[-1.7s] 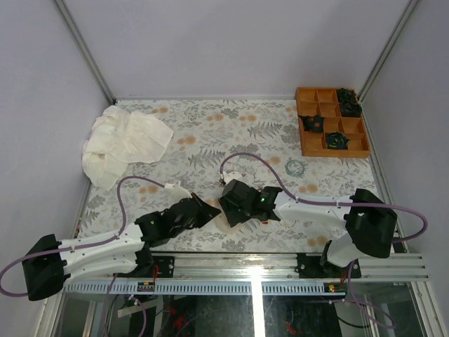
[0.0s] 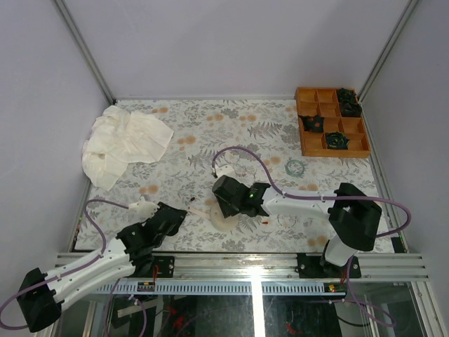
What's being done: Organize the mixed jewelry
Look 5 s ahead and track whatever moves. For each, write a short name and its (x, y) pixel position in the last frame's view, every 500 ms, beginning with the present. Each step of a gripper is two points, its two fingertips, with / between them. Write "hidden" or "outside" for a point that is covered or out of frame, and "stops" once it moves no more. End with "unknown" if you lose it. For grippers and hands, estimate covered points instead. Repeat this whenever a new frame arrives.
robot's left gripper: (183, 216)/(186, 212) (179, 215)/(182, 210) (182, 206)/(183, 205) (190, 208)/(190, 208) (192, 208)/(192, 208) (201, 203)/(201, 203) (209, 205)/(209, 205) (213, 205)/(213, 205) (214, 205)/(214, 205) (215, 205)/(215, 205) (210, 206)/(210, 206)
robot's right gripper: (225, 210)/(234, 205) (228, 209)/(237, 205) (228, 209)/(237, 205) (228, 209)/(237, 205) (228, 209)/(237, 205) (228, 209)/(237, 205) (228, 209)/(237, 205) (228, 209)/(236, 205) (227, 213)/(236, 209) (225, 217)/(234, 212) (220, 217)/(229, 211)

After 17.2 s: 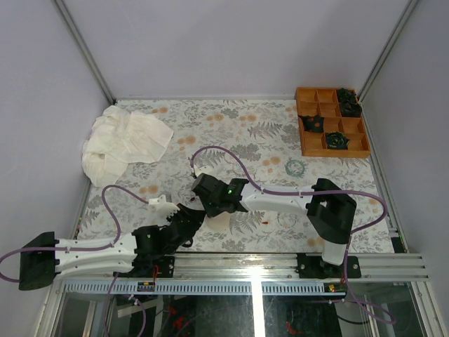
robot's right gripper: (209, 211)/(210, 210) (211, 212)/(213, 211) (213, 212)/(214, 211) (216, 213)/(219, 211) (216, 209)/(221, 206) (214, 208)/(220, 205) (214, 208)/(219, 205) (213, 205)/(215, 204) stops

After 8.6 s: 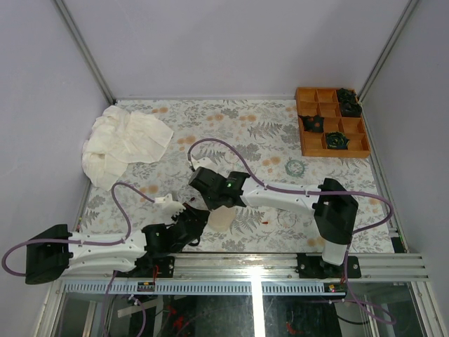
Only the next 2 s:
robot's left gripper: (209, 212)/(209, 212) (204, 212)/(204, 212) (188, 214)/(191, 212) (184, 213)/(185, 211) (181, 203)/(181, 202)
robot's right gripper: (211, 202)/(212, 201) (211, 206)/(213, 205) (209, 207)/(211, 206) (210, 210)/(213, 208) (210, 212)/(216, 208)

